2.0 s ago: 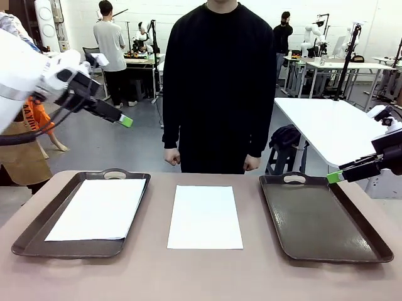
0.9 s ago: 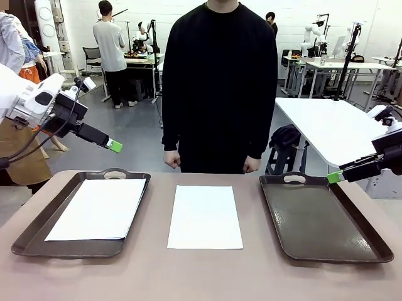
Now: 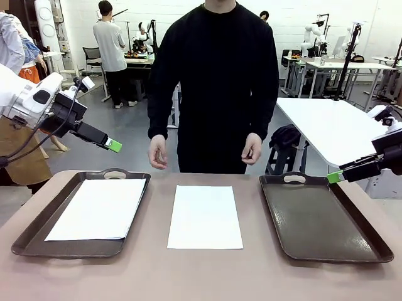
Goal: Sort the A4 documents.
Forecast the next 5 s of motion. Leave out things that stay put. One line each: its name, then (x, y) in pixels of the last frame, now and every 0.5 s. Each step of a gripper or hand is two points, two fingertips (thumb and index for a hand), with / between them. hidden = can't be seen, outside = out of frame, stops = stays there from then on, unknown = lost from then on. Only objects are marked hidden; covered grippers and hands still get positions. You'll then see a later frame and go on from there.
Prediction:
white A4 paper sheet: (205, 217) (205, 217) (205, 200) (203, 165) (199, 146) (196, 136) (189, 119) (184, 105) (180, 94) (190, 99) (200, 105)
hand on the left: (166, 162)/(165, 167) (172, 178)/(170, 186) (177, 177)/(173, 181) (174, 156)/(171, 159) (175, 143)/(174, 148) (177, 138)/(180, 142) (176, 129)/(183, 131) (178, 121)/(185, 122) (182, 113)/(186, 113) (184, 106)/(186, 111) (187, 99)/(186, 109)
hand on the right: (243, 158)/(244, 161) (236, 172)/(239, 182) (226, 175)/(233, 183) (221, 159)/(230, 162) (222, 145)/(225, 148) (223, 133)/(218, 139) (216, 113)/(211, 120) (208, 99)/(203, 104) (199, 90)/(193, 91) (212, 99)/(208, 101) (226, 108)/(224, 111)

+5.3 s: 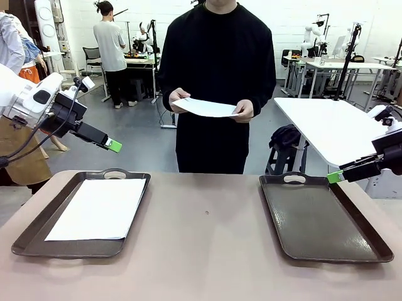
white A4 paper sheet: (206, 108) (205, 107) (206, 107) (211, 110) (217, 129) (220, 139) (218, 140) (211, 143) (209, 144) stops
hand on the left: (189, 95)/(186, 108) (190, 96)/(187, 109) (185, 101)/(182, 114) (163, 127)/(158, 139) (136, 141)/(124, 154) (125, 144)/(109, 157) (129, 147)/(112, 161) (122, 148)/(107, 161) (122, 149)/(106, 163) stops
hand on the right: (234, 113)/(233, 117) (235, 112)/(232, 116) (236, 112)/(232, 116) (240, 114)/(235, 118) (242, 130)/(244, 132) (243, 138)/(250, 140) (241, 139)/(248, 140) (236, 141)/(243, 142) (234, 142)/(241, 143) stops
robot's left gripper: (119, 149)/(111, 146) (119, 149)/(111, 146) (119, 149)/(111, 146) (119, 149)/(111, 146) (119, 149)/(111, 146) (119, 149)/(111, 146) (119, 149)/(111, 146) (126, 149)/(117, 149) (151, 132)/(144, 142) (175, 135)/(170, 152) (189, 129)/(186, 150)

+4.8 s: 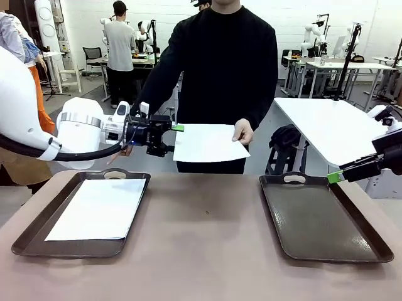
white A4 paper sheet: (208, 143) (207, 144) (206, 145) (206, 144) (204, 145) (197, 150) (193, 150) (193, 154) (180, 163) (151, 181) (129, 198)
hand on the right: (233, 140)/(240, 142) (232, 142)/(240, 142) (232, 142)/(239, 143) (231, 142)/(238, 143) (234, 142)/(239, 145) (242, 152)/(244, 155) (246, 168)/(249, 168) (244, 170)/(248, 171) stops
robot's left gripper: (185, 130)/(181, 150) (191, 130)/(189, 148) (191, 135)/(190, 143) (190, 138)/(190, 138) (189, 137)/(189, 137) (189, 137)/(189, 137) (189, 137)/(189, 137) (189, 138)/(189, 138) (180, 148)/(180, 148) (149, 160)/(149, 160) (123, 181)/(123, 181)

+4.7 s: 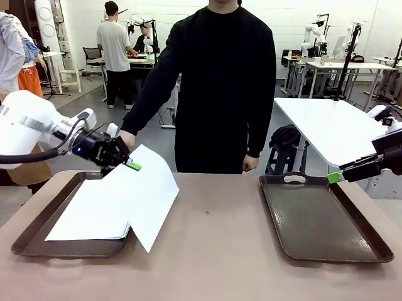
white A4 paper sheet: (139, 192) (123, 202) (111, 204) (102, 201) (99, 202) (99, 204) (97, 206) stops
hand on the left: (122, 153)/(107, 166) (122, 152)/(107, 163) (121, 152)/(106, 164) (121, 153)/(105, 166) (120, 152)/(104, 165) (119, 151)/(103, 164) (121, 151)/(104, 164) (126, 150)/(109, 163) (129, 149)/(112, 163) (131, 150)/(115, 163) (133, 151)/(119, 163)
hand on the right: (242, 169)/(246, 171) (242, 169)/(246, 170) (242, 169)/(245, 170) (241, 169)/(245, 170) (242, 170)/(245, 171) (243, 172)/(247, 173) (245, 172)/(249, 173) (248, 173)/(252, 174) (250, 173)/(254, 174) stops
robot's left gripper: (139, 171)/(139, 171) (114, 183)/(114, 184) (91, 195)/(91, 195) (87, 188)/(87, 188) (91, 191)/(87, 193) (94, 187)/(79, 194) (95, 186)/(73, 195) stops

